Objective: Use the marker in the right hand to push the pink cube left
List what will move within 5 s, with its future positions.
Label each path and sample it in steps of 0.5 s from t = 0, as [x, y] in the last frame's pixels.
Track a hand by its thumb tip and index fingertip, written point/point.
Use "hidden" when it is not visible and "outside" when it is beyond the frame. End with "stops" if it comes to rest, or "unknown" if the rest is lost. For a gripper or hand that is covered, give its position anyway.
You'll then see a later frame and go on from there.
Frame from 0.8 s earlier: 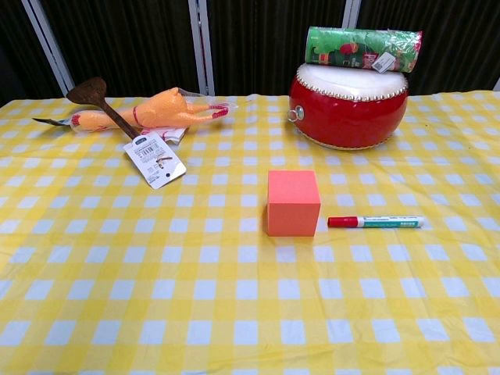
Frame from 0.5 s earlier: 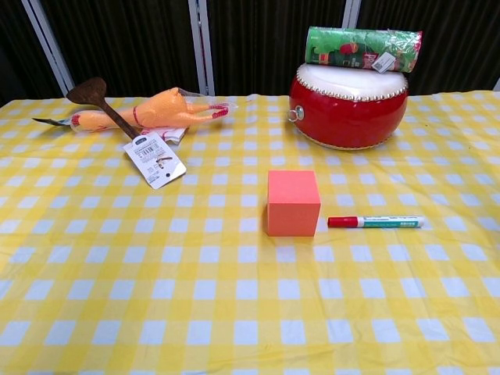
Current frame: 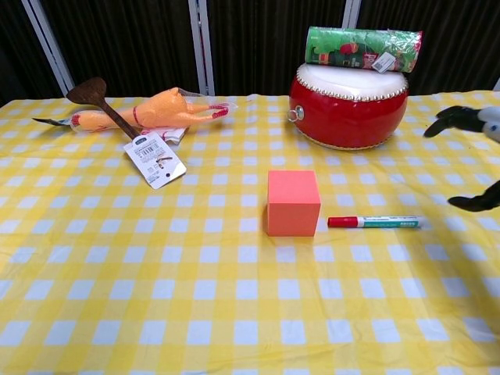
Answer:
pink cube: [293, 203] [293, 203] [293, 203] [293, 203] [293, 203] [293, 203] [293, 203] [293, 203] [293, 203] [279, 203] [264, 203]
marker with red cap: [376, 222] [376, 222] [376, 222] [376, 222] [376, 222] [373, 220] [386, 205] [412, 197] [384, 199] [355, 206] [343, 207]
right robot hand: [449, 201]/[426, 135] [398, 221]/[386, 181] [400, 223]/[392, 192] [398, 225]/[395, 201] [397, 228]/[396, 207] [393, 230]/[397, 216] [407, 214]/[410, 200] [433, 205]/[436, 191] [406, 208]/[408, 194] [375, 215]/[377, 202] [363, 215]/[365, 201]

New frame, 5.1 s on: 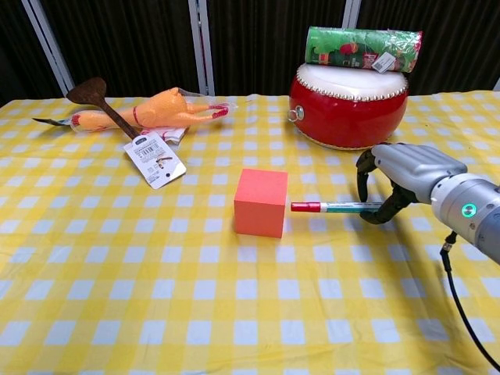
pink cube: [261, 202] [261, 202] [236, 204] [214, 206] [210, 206] [210, 206] [210, 206] [182, 200] [162, 198] [148, 198] [148, 198]
marker with red cap: [341, 207] [349, 205] [312, 210] [290, 215] [303, 216] [300, 223] [282, 221] [250, 213] [224, 213] [200, 219] [237, 200]
right robot hand: [362, 214]/[363, 201] [370, 212]/[373, 198] [334, 218]/[336, 204] [312, 222]/[314, 208] [325, 224]/[329, 210] [325, 232]/[328, 218] [307, 232]/[312, 218] [274, 223]/[279, 209] [248, 223]/[254, 209] [225, 228]/[230, 214] [260, 209]/[264, 195]

